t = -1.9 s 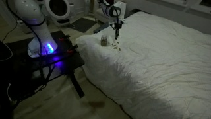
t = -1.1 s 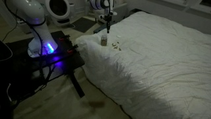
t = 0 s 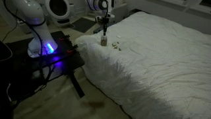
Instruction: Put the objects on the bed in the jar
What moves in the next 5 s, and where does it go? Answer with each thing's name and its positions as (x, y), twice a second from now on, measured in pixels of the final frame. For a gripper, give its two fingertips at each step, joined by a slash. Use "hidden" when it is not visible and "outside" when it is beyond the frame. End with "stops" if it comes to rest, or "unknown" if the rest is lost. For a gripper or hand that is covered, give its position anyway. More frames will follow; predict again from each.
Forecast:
brown pellet: (105, 35) (104, 37) (104, 39) stops
gripper: (105, 35)/(105, 35) (104, 37)/(104, 37) (105, 38)/(105, 37) (105, 37)/(105, 37) (105, 37)/(105, 37) (107, 35)/(107, 35) (111, 35)/(111, 35) (114, 39)/(113, 37) (114, 42)/(114, 39) (113, 44)/(114, 40) (113, 46)/(114, 43)

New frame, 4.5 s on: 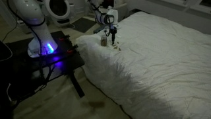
brown pellet: (115, 48) (115, 48) (115, 48) (115, 48) (115, 47) (114, 46) (114, 42) (113, 37) (110, 34) (107, 34) (104, 33)
gripper: (113, 44)/(114, 41) (113, 46)/(114, 43) (113, 48)/(114, 44) (114, 48)/(114, 45) (114, 48)/(115, 46) (115, 47)/(115, 47) (115, 43)/(115, 42) (114, 37)/(114, 37) (109, 32)/(109, 32) (105, 32)/(105, 32) (104, 34)/(104, 34)

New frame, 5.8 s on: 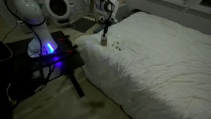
brown pellet: (104, 36) (104, 35) (104, 36) (104, 38) (104, 39) stops
gripper: (104, 37)/(104, 36) (105, 36)/(105, 36) (105, 37)/(105, 37) (105, 37)/(105, 37) (105, 37)/(105, 37) (105, 37)/(105, 37) (105, 35)/(105, 35) (110, 31)/(110, 31) (117, 34)/(117, 34) (117, 43)/(117, 40) (118, 46)/(116, 42)

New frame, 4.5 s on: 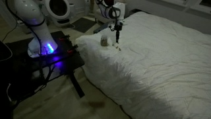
brown pellet: (117, 47) (117, 47) (117, 47) (117, 47) (117, 48) (117, 48) (117, 48) (117, 47) (118, 42) (114, 35) (109, 32)
gripper: (117, 42)/(117, 40) (118, 46)/(116, 42) (119, 47)/(117, 43) (119, 48)/(117, 44) (119, 49)/(117, 46) (118, 49)/(117, 48) (116, 49)/(116, 48) (118, 46)/(118, 46) (118, 42)/(118, 42) (114, 36)/(114, 36) (109, 32)/(109, 32)

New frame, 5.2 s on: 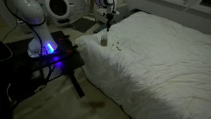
brown pellet: (107, 31) (106, 34) (105, 35) (104, 36) (104, 38) (104, 39) stops
gripper: (108, 31)/(108, 31) (106, 34)/(106, 34) (105, 36)/(105, 36) (105, 36)/(104, 36) (104, 36)/(104, 36) (106, 34)/(106, 34) (114, 32)/(114, 31) (116, 38)/(115, 36) (116, 48)/(116, 45) (119, 50)/(119, 47) (120, 50)/(120, 46)

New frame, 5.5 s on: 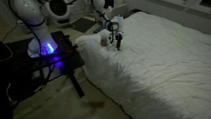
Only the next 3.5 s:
brown pellet: (120, 50) (120, 50) (119, 51) (119, 51) (119, 49) (119, 48) (118, 44) (117, 39)
gripper: (119, 50)/(120, 46) (118, 51)/(119, 47) (118, 52)/(119, 50) (119, 52)/(119, 52) (119, 51)/(119, 51) (120, 49)/(120, 49) (120, 45)/(120, 45) (117, 39)/(117, 39)

